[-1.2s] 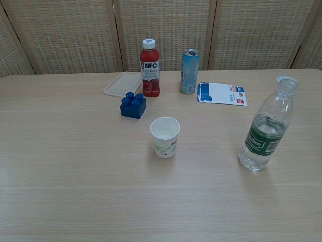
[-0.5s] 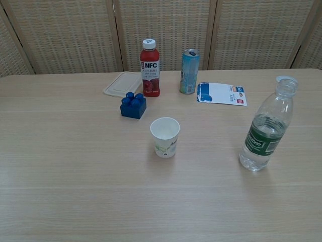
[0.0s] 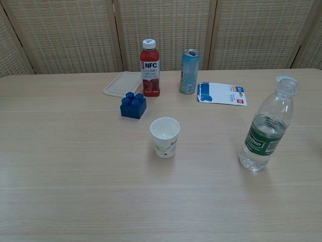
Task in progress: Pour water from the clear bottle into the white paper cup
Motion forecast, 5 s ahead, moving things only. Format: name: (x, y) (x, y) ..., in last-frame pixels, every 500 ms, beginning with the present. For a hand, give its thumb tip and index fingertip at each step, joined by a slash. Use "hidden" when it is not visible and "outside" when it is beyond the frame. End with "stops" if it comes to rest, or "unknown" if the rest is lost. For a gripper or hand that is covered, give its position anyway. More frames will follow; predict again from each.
clear water bottle with green label: (267, 130) (267, 130) (266, 130) (263, 128) (262, 118) (259, 105) (251, 100) (241, 101) (226, 104) (219, 105) (214, 104)
right robot hand: outside (279, 160)/(276, 112) (265, 158)/(256, 114) (249, 151)/(239, 120) (244, 141)/(238, 118) (246, 130)/(243, 110) (250, 123)/(246, 99) (245, 122)/(241, 97) (235, 125)/(229, 99) (233, 124)/(225, 100) (231, 122)/(221, 99)

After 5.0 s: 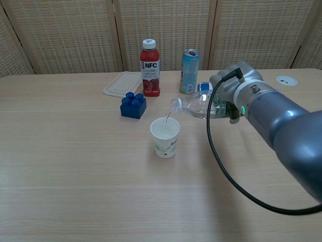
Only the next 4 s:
clear water bottle with green label: (214, 104) (214, 103) (213, 102) (220, 91) (228, 91) (228, 104) (225, 112) (226, 118) (237, 119)
right robot hand: (231, 122)/(221, 99) (231, 121)/(221, 98) (226, 121)/(218, 96) (216, 114)/(215, 91) (211, 115)/(213, 95) (210, 126)/(212, 109) (208, 133)/(209, 112) (214, 139)/(210, 96) (246, 134)/(233, 90)

